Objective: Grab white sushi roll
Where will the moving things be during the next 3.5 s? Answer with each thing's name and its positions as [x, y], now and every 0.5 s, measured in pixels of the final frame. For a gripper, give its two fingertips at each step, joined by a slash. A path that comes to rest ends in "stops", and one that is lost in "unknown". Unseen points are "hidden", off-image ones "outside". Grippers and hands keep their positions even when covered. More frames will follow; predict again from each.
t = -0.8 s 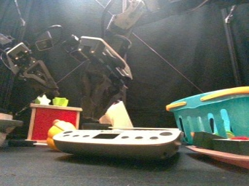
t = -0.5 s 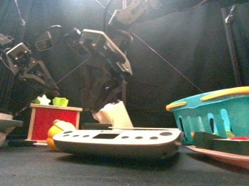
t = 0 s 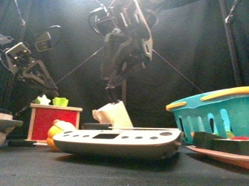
left gripper: [56, 97]/[58, 94] [55, 97]/[58, 95] [54, 99]/[57, 96] [53, 100]/[56, 97] [53, 100]/[56, 97] stops
right gripper: [103, 80]/[110, 87] [173, 84]/[178, 87] outside outside outside outside outside outside

